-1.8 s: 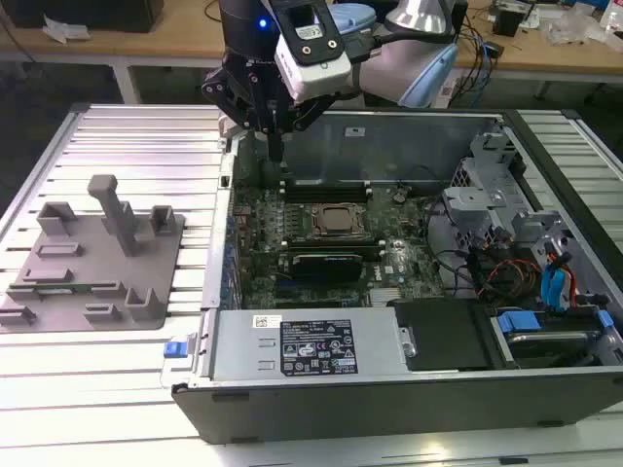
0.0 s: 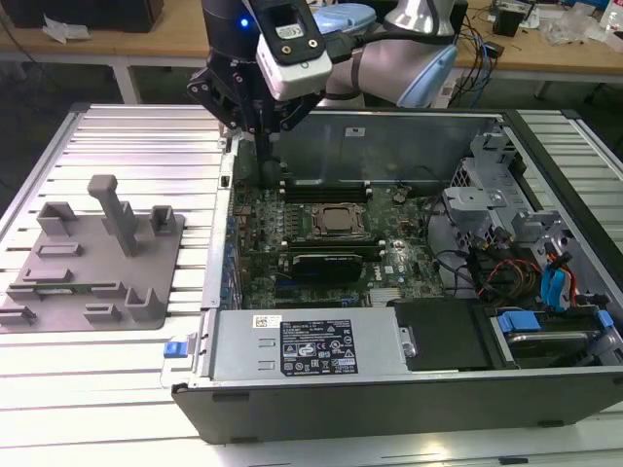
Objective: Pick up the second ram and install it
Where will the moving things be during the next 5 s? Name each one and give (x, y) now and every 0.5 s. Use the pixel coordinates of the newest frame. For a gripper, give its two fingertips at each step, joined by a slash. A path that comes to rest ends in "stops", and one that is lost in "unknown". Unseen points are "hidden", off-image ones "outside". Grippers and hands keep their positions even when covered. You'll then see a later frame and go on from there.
gripper: (266, 176)/(266, 176) (253, 176)/(253, 176) (238, 176)/(238, 176) (226, 176)/(226, 176) (210, 178)/(210, 178) (195, 181)/(195, 181) (175, 185)/(175, 185) (156, 189)/(156, 189) (137, 195)/(137, 195) (117, 203)/(117, 203) (104, 209)/(104, 209)

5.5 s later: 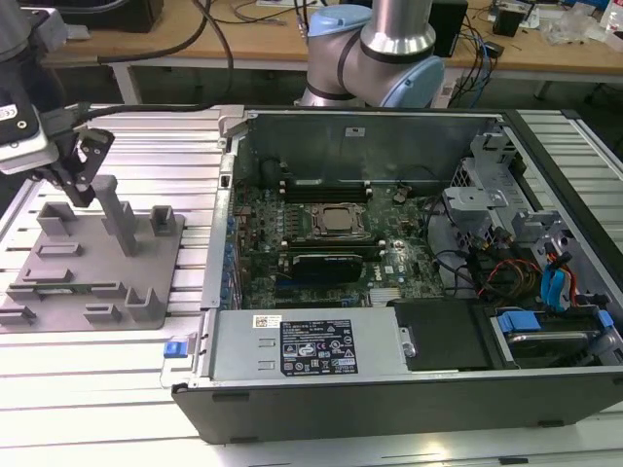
gripper: (91, 221)/(91, 221) (83, 228)/(83, 228) (78, 234)/(78, 234) (72, 241)/(72, 241) (63, 246)/(63, 246) (53, 252)/(53, 252) stops

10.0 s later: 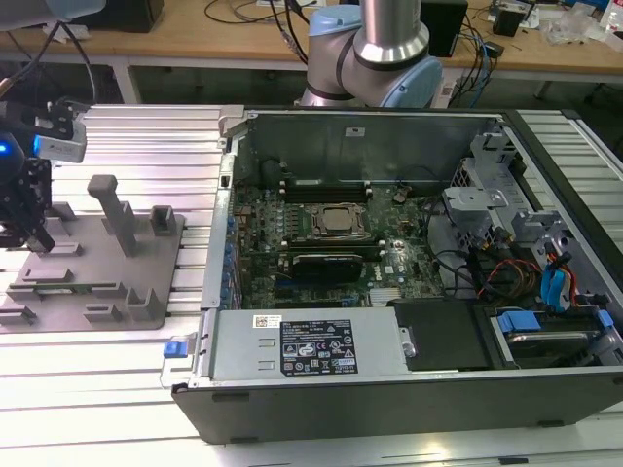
gripper: (51, 266)/(51, 266) (51, 268)/(51, 268) (51, 274)/(51, 274) (51, 279)/(51, 279) (52, 286)/(52, 286) (54, 291)/(54, 291) (55, 294)/(55, 294) (54, 297)/(54, 297) (55, 297)/(55, 297) stops

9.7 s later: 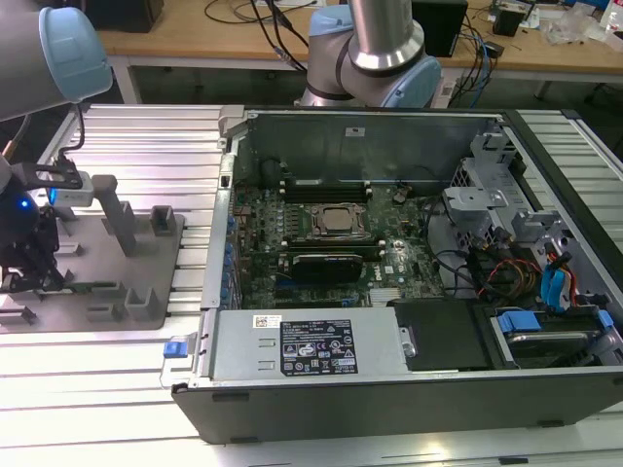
green RAM stick: (64, 290) (64, 290) (62, 288) (59, 284) (52, 271) (45, 258) (35, 237) (28, 209) (21, 177) (15, 144) (17, 139)
gripper: (60, 302)/(60, 302) (60, 302)/(60, 302) (58, 299)/(58, 299) (56, 297)/(56, 297) (49, 287)/(49, 287) (42, 277)/(42, 277) (23, 254)/(23, 254) (3, 228)/(3, 228) outside outside outside

